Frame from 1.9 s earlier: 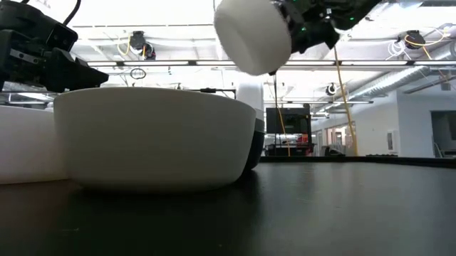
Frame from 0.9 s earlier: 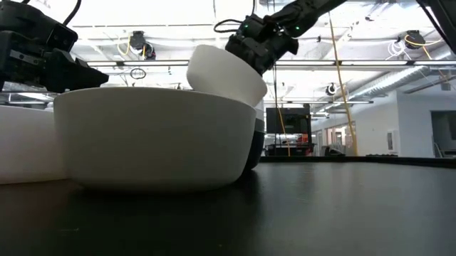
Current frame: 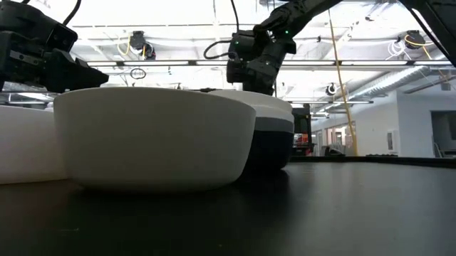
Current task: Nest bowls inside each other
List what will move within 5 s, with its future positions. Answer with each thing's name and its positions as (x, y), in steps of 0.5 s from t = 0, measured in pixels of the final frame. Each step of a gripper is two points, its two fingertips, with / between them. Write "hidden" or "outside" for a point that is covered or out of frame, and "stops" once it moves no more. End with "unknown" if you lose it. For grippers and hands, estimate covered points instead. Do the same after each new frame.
white bowl: (250, 112) (262, 113) (261, 112) (264, 112) (265, 115) (264, 117) (264, 116) stops
white bowl: (252, 126) (262, 124) stops
gray bowl: (252, 138) (262, 137) stops
black bowl: (252, 151) (262, 151) stops
left gripper: (108, 76)/(108, 78) (108, 76)/(108, 78) (108, 76)/(108, 78) (108, 76)/(108, 78) (108, 76)/(108, 78) (108, 76)/(108, 78) (108, 76)/(108, 78) (108, 78)/(108, 80) (108, 82)/(108, 84) (109, 86)/(109, 87) (110, 82)/(111, 84)
right gripper: (253, 112)/(256, 112) (261, 110)/(265, 110) (261, 110)/(264, 110) (263, 110)/(266, 110) (262, 112)/(266, 112) (262, 114)/(266, 114) (263, 114)/(266, 114) (263, 113)/(267, 113) (260, 112)/(268, 112) (250, 98)/(269, 93) (255, 73)/(282, 72)

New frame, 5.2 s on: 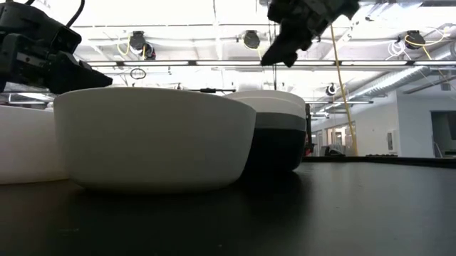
left gripper: (111, 80)/(111, 82) (111, 80)/(111, 82) (111, 80)/(111, 82) (111, 80)/(111, 82) (111, 80)/(111, 82) (111, 80)/(111, 82) (110, 73)/(110, 78) (102, 37)/(103, 56) (111, 25)/(108, 46) (109, 50)/(108, 55) (83, 79)/(94, 71)
right gripper: (261, 63)/(289, 66) (276, 70)/(303, 78) (291, 76)/(316, 90) (307, 74)/(331, 93) (323, 73)/(345, 96) (333, 58)/(352, 90) (333, 62)/(353, 93) (333, 66)/(354, 95) (334, 71)/(355, 99) (335, 78)/(356, 102) (335, 80)/(356, 104)

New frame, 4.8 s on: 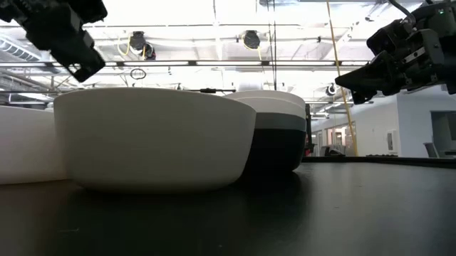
white bowl: (14, 144) (14, 144) (14, 144) (14, 144) (14, 144) (14, 144) (14, 143) (15, 130) (25, 95) (56, 52) (72, 35)
left gripper: (98, 68)/(104, 63) (61, 95)/(79, 83) (55, 97)/(77, 83) (54, 101)/(77, 83) (47, 118)/(76, 98) (43, 130)/(72, 111) (52, 128)/(65, 119) (57, 117)/(67, 110) (59, 81)/(68, 76) (74, 40)/(82, 38) (78, 31)/(86, 31)

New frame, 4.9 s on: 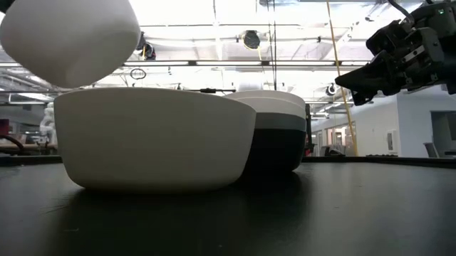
white bowl: (262, 114) (262, 114) (262, 114) (262, 114) (262, 114) (262, 114) (248, 113) (230, 112) (215, 111) (209, 110) (208, 111)
white bowl: (70, 34) (79, 38) (113, 32) (165, 25) (220, 28) (253, 40) (244, 71) (228, 93) (213, 95) (207, 98) (207, 101)
white bowl: (262, 122) (262, 122) (262, 122) (262, 122) (262, 122) (262, 122) (248, 121) (232, 121) (216, 120) (209, 120) (209, 120)
gray bowl: (262, 135) (262, 135) (262, 135) (262, 135) (262, 135) (262, 135) (249, 135) (232, 135) (217, 135) (210, 134) (210, 134)
black bowl: (262, 150) (262, 150) (262, 150) (262, 150) (262, 150) (262, 150) (248, 150) (232, 150) (216, 150) (210, 150) (210, 150)
left gripper: (77, 30)/(84, 30) (84, 34)/(91, 36) (113, 31)/(118, 35) (163, 30)/(165, 35) (214, 40)/(215, 44) (241, 54)/(241, 58) (234, 77)/(236, 77) (223, 91)/(227, 90) (217, 92)/(222, 90) (217, 90)/(224, 88) (222, 85)/(230, 85)

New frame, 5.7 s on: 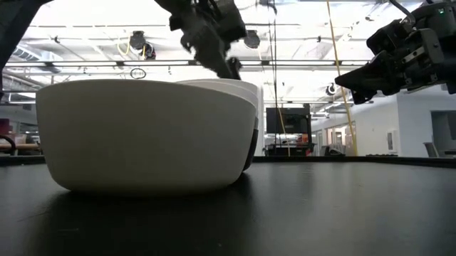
left gripper: (229, 79)/(239, 80) (219, 18)/(225, 17) (190, 2)/(196, 5) (157, 10)/(162, 28) (119, 19)/(126, 38) (112, 31)/(119, 48) (110, 44)/(118, 59) (111, 58)/(119, 71) (110, 65)/(120, 76) (111, 71)/(117, 78) (111, 75)/(112, 78)
right gripper: (335, 80)/(356, 104) (335, 82)/(356, 105) (335, 83)/(356, 105) (335, 83)/(356, 106) (335, 83)/(356, 106) (335, 83)/(356, 106) (335, 83)/(356, 106) (335, 83)/(356, 106) (334, 72)/(354, 99) (330, 45)/(346, 80) (315, 30)/(326, 64)

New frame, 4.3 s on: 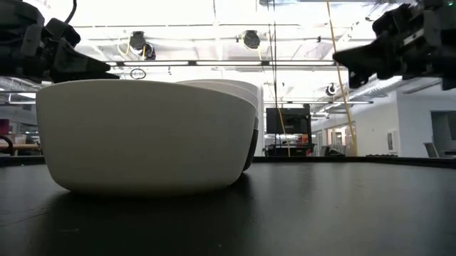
left gripper: (110, 68)/(120, 78) (111, 75)/(112, 78) (111, 75)/(112, 78) (111, 75)/(112, 78) (111, 75)/(112, 78) (111, 75)/(112, 78) (111, 75)/(112, 78) (111, 75)/(112, 78) (109, 78)/(110, 80) (106, 81)/(108, 83) (104, 85)/(105, 86)
right gripper: (333, 56)/(351, 88) (327, 28)/(338, 67) (297, 32)/(310, 60) (273, 27)/(287, 52) (255, 13)/(269, 46) (227, 8)/(249, 44) (229, 18)/(249, 45) (212, 34)/(222, 66) (205, 54)/(221, 88) (203, 75)/(228, 109) (200, 97)/(236, 130)

